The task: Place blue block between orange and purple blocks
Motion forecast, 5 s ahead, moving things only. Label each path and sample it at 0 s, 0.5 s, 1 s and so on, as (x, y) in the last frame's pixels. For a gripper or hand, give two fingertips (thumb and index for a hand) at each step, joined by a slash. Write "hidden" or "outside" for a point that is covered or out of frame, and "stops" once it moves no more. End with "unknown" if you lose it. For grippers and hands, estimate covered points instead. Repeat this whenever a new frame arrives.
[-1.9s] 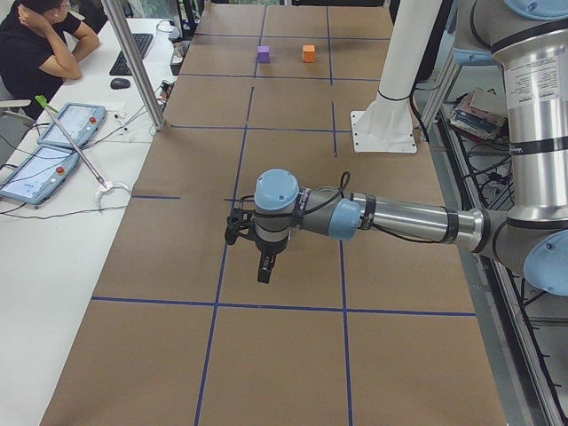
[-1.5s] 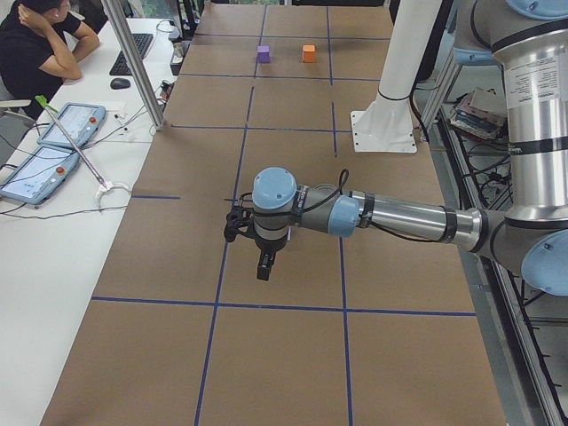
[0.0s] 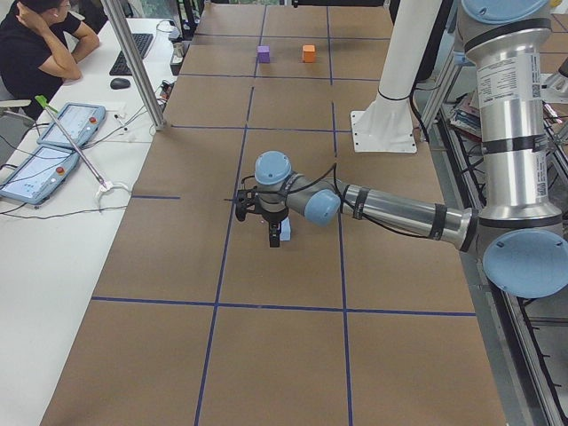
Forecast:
blue block: (281, 229) (281, 229) (281, 229) (279, 213) (276, 197) (276, 166) (280, 127) stops
robot's left gripper: (276, 244)/(277, 218) (271, 233)/(268, 212) (276, 234)/(273, 214) (280, 239)/(277, 219) (279, 223)/(278, 211) (277, 153)/(278, 142) (278, 128)/(279, 119) (277, 130)/(278, 122) (270, 124)/(273, 110) (262, 128)/(264, 110) (266, 133)/(267, 114)
robot's right gripper: (296, 10)/(295, 5) (296, 11)/(295, 5) (297, 11)/(295, 5) (297, 11)/(295, 6) (297, 12)/(295, 7) (294, 17)/(292, 12) (289, 32)/(289, 28) (285, 53)/(287, 48) (284, 79)/(288, 74) (275, 102)/(280, 96) (270, 118)/(275, 110)

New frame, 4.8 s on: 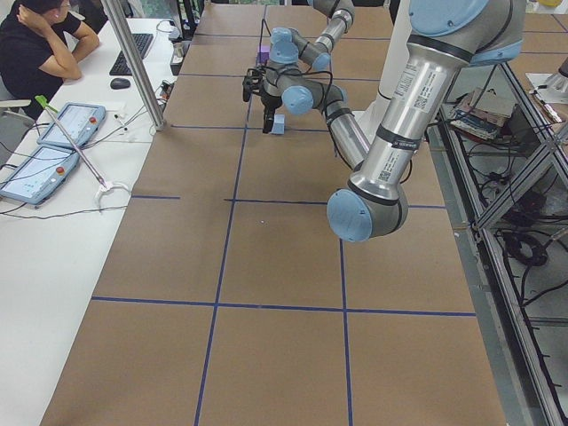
blue block: (278, 124) (278, 124) (278, 124) (278, 124) hidden hidden hidden hidden hidden (288, 53) (288, 53)
human hand on the left: (20, 19)/(20, 6) (20, 19)/(20, 6) (20, 19)/(20, 6) (20, 19)/(19, 6) (20, 19)/(19, 6) (20, 19)/(19, 6) (20, 18)/(18, 6) (19, 18)/(16, 7) (20, 19)/(17, 8) (51, 33)/(54, 27) outside
robot's left gripper: (265, 132)/(266, 113) (266, 132)/(268, 113) (268, 132)/(269, 113) (268, 134)/(269, 114) (269, 136)/(270, 117) (269, 136)/(270, 117) (270, 135)/(271, 116) (270, 135)/(271, 115) (270, 135)/(270, 115) (272, 147)/(272, 127) (273, 175)/(279, 157)
robot's right gripper: (269, 114)/(275, 107) (273, 125)/(278, 116) (276, 128)/(278, 119) (271, 114)/(273, 107) (280, 75)/(281, 69) (287, 55)/(288, 49) (290, 57)/(291, 51) (290, 58)/(291, 51) (289, 51)/(291, 42) (289, 22)/(291, 15) (292, 11)/(292, 5)

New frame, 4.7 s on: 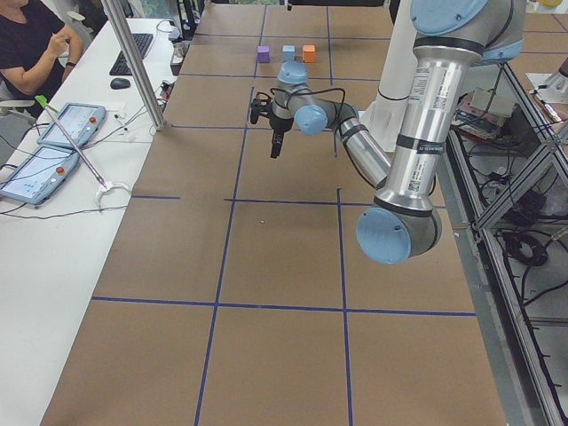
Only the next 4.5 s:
human hand on the right: (62, 79)/(64, 83) outside outside outside outside outside (70, 68)/(74, 70) stops
robot's left gripper: (273, 157)/(275, 138) (271, 189)/(280, 171) (271, 224)/(283, 201) (255, 263)/(268, 236) (238, 276)/(249, 246) (236, 272)/(248, 243) (232, 265)/(246, 236) (232, 264)/(246, 235) (230, 261)/(244, 233) (228, 255)/(244, 228)

